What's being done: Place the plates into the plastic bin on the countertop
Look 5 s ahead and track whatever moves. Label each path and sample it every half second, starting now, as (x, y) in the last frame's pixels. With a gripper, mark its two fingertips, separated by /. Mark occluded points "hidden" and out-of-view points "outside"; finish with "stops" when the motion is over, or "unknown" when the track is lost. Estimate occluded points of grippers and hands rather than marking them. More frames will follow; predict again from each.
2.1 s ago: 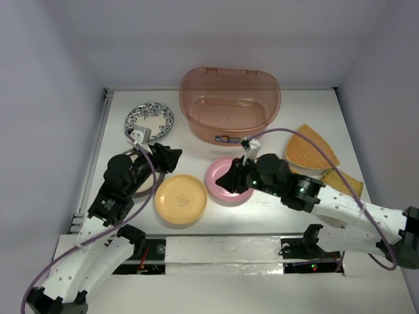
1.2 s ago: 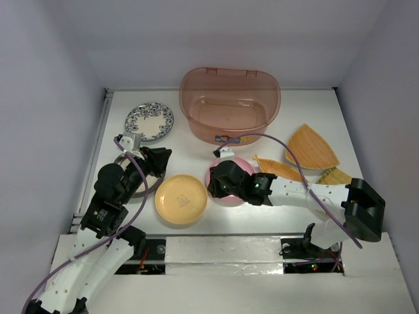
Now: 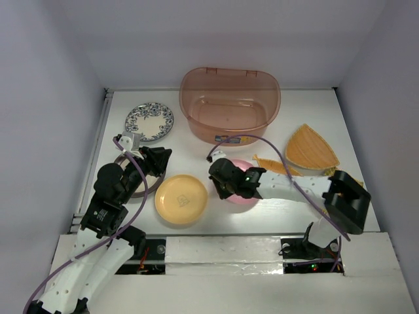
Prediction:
pink round plate: (238, 182) (239, 119) (235, 86) (232, 115) (230, 116) (230, 116) (230, 116) (230, 116) (230, 116) hidden hidden
yellow round plate: (181, 199) (181, 199) (181, 199) (181, 199) (181, 199) (184, 191) (196, 169) (221, 91) (227, 109) (230, 114) (230, 114)
robot's left gripper: (166, 147)/(170, 148) (161, 146)/(165, 146) (160, 146)/(164, 146) (160, 146)/(164, 146) (160, 146)/(165, 146) (160, 145)/(164, 146) (160, 146)/(164, 146) (159, 145)/(163, 146) (160, 145)/(165, 146) (168, 147)/(168, 147) (225, 165)/(225, 165)
robot's right gripper: (219, 189)/(220, 188) (226, 120)/(227, 120) (220, 84)/(220, 84) (215, 105)/(226, 101) (208, 149)/(209, 149) (203, 192)/(207, 191) (221, 164)/(221, 164) (248, 83)/(248, 83) (246, 105)/(250, 105) (252, 97)/(252, 97) (277, 129)/(277, 129)

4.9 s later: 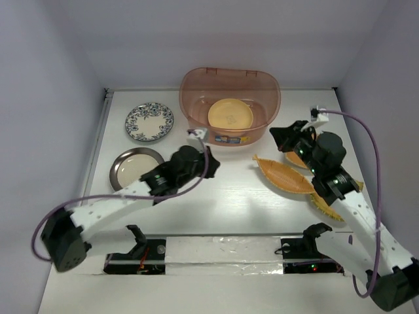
leaf-shaped orange woven plate: (284, 175) (284, 175) (285, 176) (282, 179) (265, 181) (231, 127) (227, 97) (228, 106) (230, 116) stops
robot's left gripper: (218, 162)/(218, 162) (243, 168)/(252, 168) (253, 169)/(265, 168) (262, 169)/(263, 169) (244, 169)/(244, 169) (208, 117)/(208, 117) (205, 77)/(205, 77) (209, 99)/(210, 99) (202, 97)/(212, 95) (184, 72)/(184, 72) (152, 136)/(155, 135)
robot's right gripper: (273, 126)/(273, 126) (288, 133)/(294, 134) (284, 135)/(291, 135) (282, 136)/(289, 136) (287, 136)/(287, 136) (295, 135)/(296, 135) (293, 135)/(294, 135) (287, 136)/(289, 136) (277, 136)/(277, 136) (208, 160)/(209, 160) (175, 176)/(185, 179)

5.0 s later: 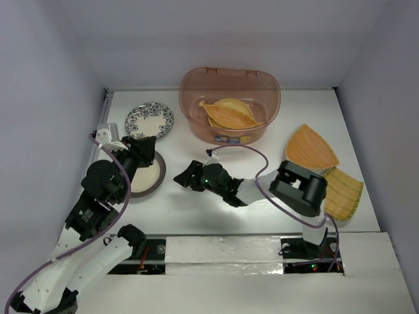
cream plate with metallic rim: (137, 172) (136, 172) (140, 175) (165, 145) (220, 79) (227, 104) (229, 109) stops
robot's left gripper: (152, 136)/(155, 135) (148, 149)/(152, 148) (141, 147)/(145, 146) (117, 151)/(122, 150) (123, 148)/(128, 147) (124, 148)/(130, 147) (125, 147)/(131, 146) (141, 144)/(142, 144) (171, 142)/(171, 142) (248, 153)/(253, 154) (274, 148)/(290, 150)
robot's right gripper: (175, 176)/(184, 179) (155, 170)/(161, 173) (155, 173)/(156, 174) (182, 168)/(182, 168) (240, 87)/(241, 87) (244, 108)/(244, 108) (242, 98)/(254, 105) (250, 85)/(263, 91) (299, 112)/(299, 112) (311, 137)/(327, 140) (313, 146)/(330, 148)

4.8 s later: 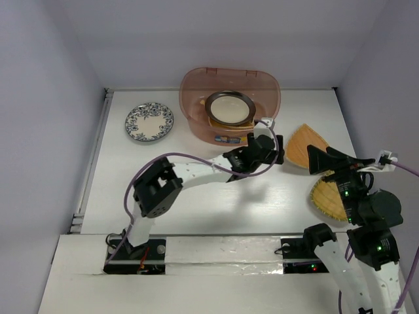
triangular orange woven plate: (311, 149) (311, 149) (309, 148) (302, 142) (286, 110) (243, 96) (236, 101) (237, 105) stops
robot's left gripper: (266, 149)/(281, 151) (276, 154)/(292, 155) (286, 154)/(289, 154) (276, 153)/(277, 153) (261, 117)/(261, 117) (210, 100)/(211, 100) (209, 105)/(217, 101) (249, 105)/(249, 105) (309, 165)/(318, 172) (308, 178)/(318, 185) (313, 185)/(319, 189)
robot's right gripper: (310, 143)/(327, 145) (303, 149)/(320, 151) (296, 153)/(312, 152) (296, 157)/(302, 156) (303, 158)/(305, 158) (297, 157)/(299, 156) (296, 157)/(298, 156) (315, 152)/(315, 152) (334, 157)/(334, 157) (316, 161)/(321, 158) (313, 161)/(318, 159)

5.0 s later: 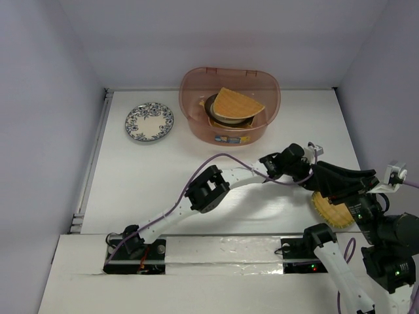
yellow-green woven plate: (339, 201) (316, 190) (292, 179) (285, 153) (269, 108) (240, 92) (235, 102) stops
robot's left gripper: (313, 185)/(319, 189) (315, 191)/(316, 191) (274, 168)/(274, 168) (276, 144)/(276, 144) (247, 93)/(247, 93) (223, 80)/(223, 80) (203, 95)/(213, 90) (142, 113)/(146, 108) (138, 152)/(144, 140) (145, 140)/(146, 137) (144, 140)/(144, 139)
robot's right gripper: (313, 161)/(318, 159) (312, 161)/(317, 159) (310, 160)/(315, 158) (312, 158)/(316, 157) (313, 158)/(318, 157) (312, 158)/(317, 157) (310, 158)/(315, 156) (305, 159)/(306, 158) (294, 166)/(301, 161) (290, 165)/(297, 160) (290, 164)/(297, 159)

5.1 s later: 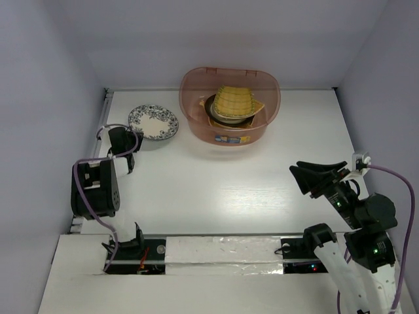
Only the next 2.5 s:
blue floral plate: (153, 122) (137, 103) (203, 76) (222, 90) (233, 98) (233, 97)
robot's left gripper: (140, 134)/(140, 134) (123, 116)/(123, 116) (176, 85)/(176, 85) (208, 95)/(208, 95) (211, 101)/(216, 95) (196, 93)/(212, 84)

